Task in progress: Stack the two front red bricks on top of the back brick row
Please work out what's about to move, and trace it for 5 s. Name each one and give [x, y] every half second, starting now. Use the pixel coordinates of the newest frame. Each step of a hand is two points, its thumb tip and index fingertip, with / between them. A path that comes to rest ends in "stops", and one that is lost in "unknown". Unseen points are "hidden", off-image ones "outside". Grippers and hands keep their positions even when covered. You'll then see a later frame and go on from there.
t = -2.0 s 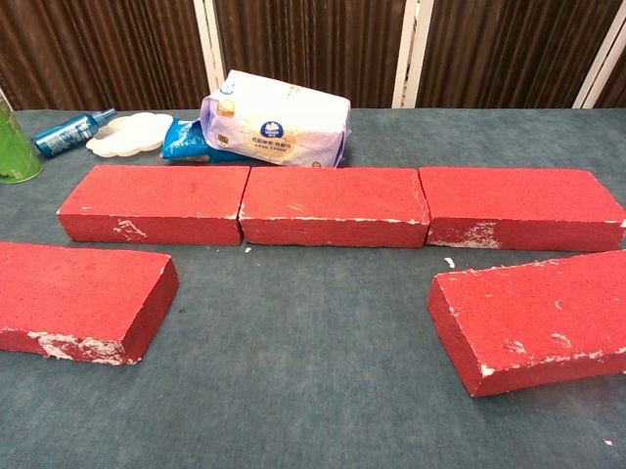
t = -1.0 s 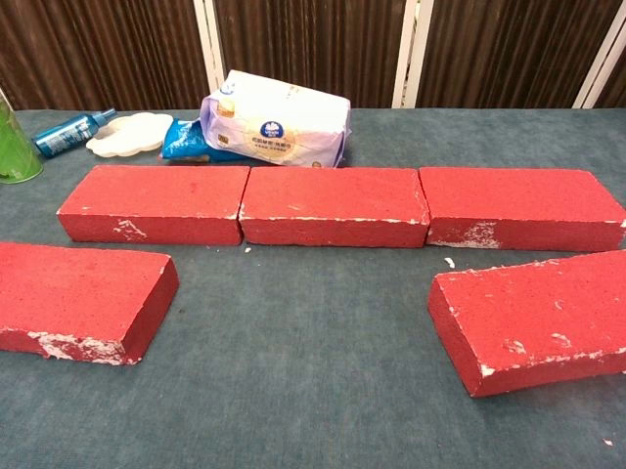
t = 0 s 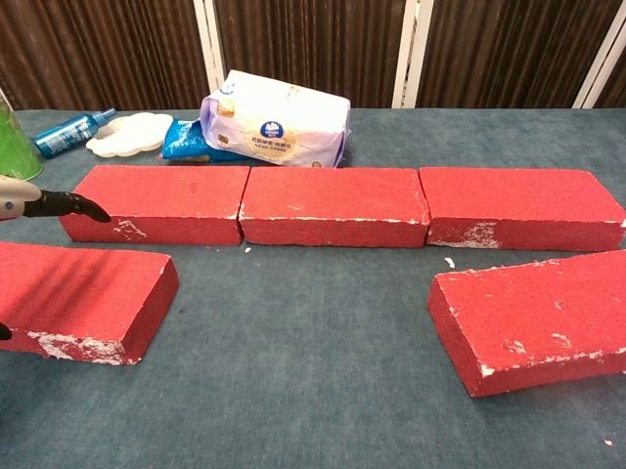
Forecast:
red brick with white patch: [44, 299] [44, 299] [44, 299] [44, 299] [44, 299] [44, 299] [46, 295] [31, 285] [22, 233] [105, 184] [182, 176]
left robot hand: [10, 334]/[109, 219] [31, 333]/[116, 228] [36, 337]/[115, 237] [33, 338]/[107, 241] [22, 344]/[100, 249] [15, 341]/[92, 250] [16, 337]/[86, 247] [5, 327]/[68, 235] [10, 274]/[51, 179] [71, 222]/[145, 130] [160, 206]/[213, 126]

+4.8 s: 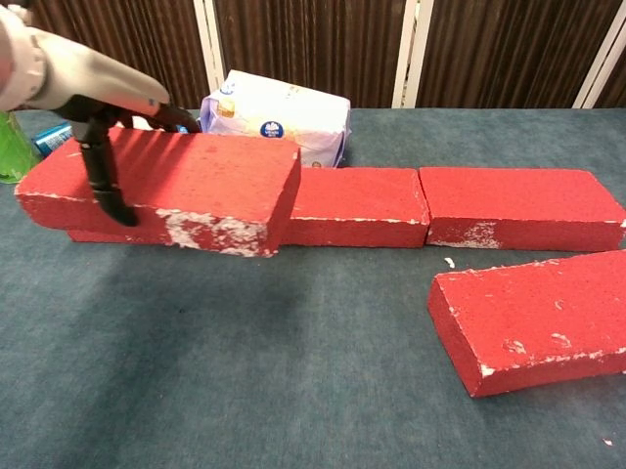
red brick with white patch: [162, 189] [205, 161] [233, 155] [242, 169] [244, 174] [241, 175] [239, 176] [237, 176] [236, 176] stops
left robot hand: [133, 222]/[200, 135] [190, 188]/[228, 117] [226, 178]/[249, 116] [236, 190]/[256, 130] [237, 196]/[256, 137] [234, 198]/[256, 138] [231, 198]/[253, 139] [230, 198]/[251, 139] [229, 199]/[252, 139] [231, 202]/[252, 141] [235, 192]/[258, 130]

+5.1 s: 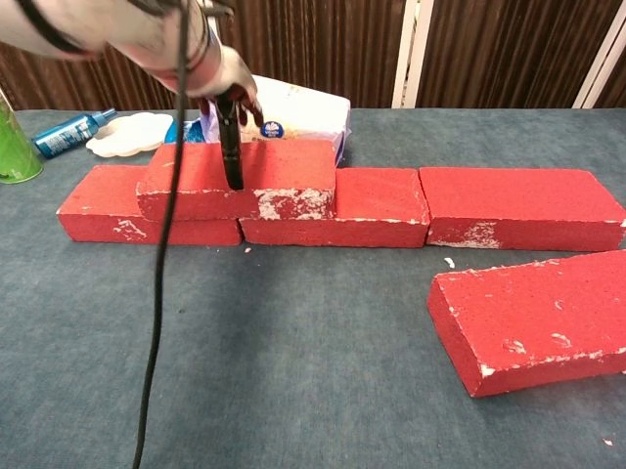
red brick with small chips: [567, 319] [567, 319] [567, 319] [567, 319] [567, 319] [567, 319] [567, 319] [564, 315] [558, 299] [546, 220] [521, 143]
left robot hand: [237, 188]/[260, 125] [131, 74]/[176, 0] outside outside outside outside outside outside outside outside outside
right robot hand: outside outside outside [624, 337]/[604, 232] [624, 337]/[523, 235] [613, 356]/[491, 257] [607, 368]/[488, 270] [594, 363]/[481, 266] [580, 347]/[473, 248] [559, 262]/[473, 165] [518, 175]/[466, 95]

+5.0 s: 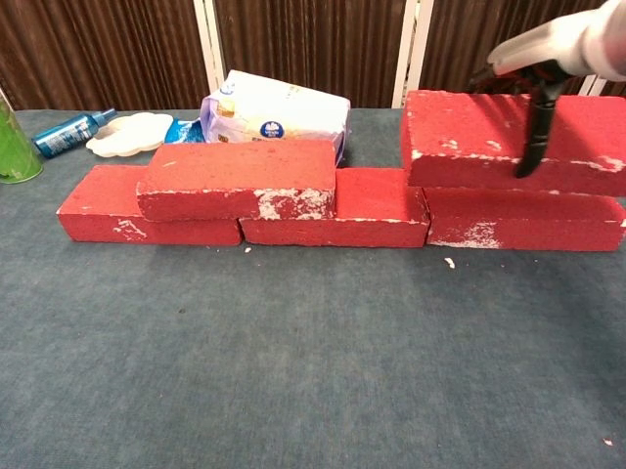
red brick with small chips: [521, 143] [472, 157] [462, 170] [453, 169] [446, 173] [439, 173] [438, 175] [436, 174] [434, 175] stops
right robot hand: [518, 175]/[466, 95] [468, 188]/[416, 113] [457, 198]/[408, 127] [448, 197]/[401, 126] [441, 201]/[395, 130] [434, 202]/[388, 131] [434, 204]/[388, 133] [432, 202]/[386, 132] [430, 203]/[384, 134] [428, 204]/[384, 136] [424, 203]/[381, 135]

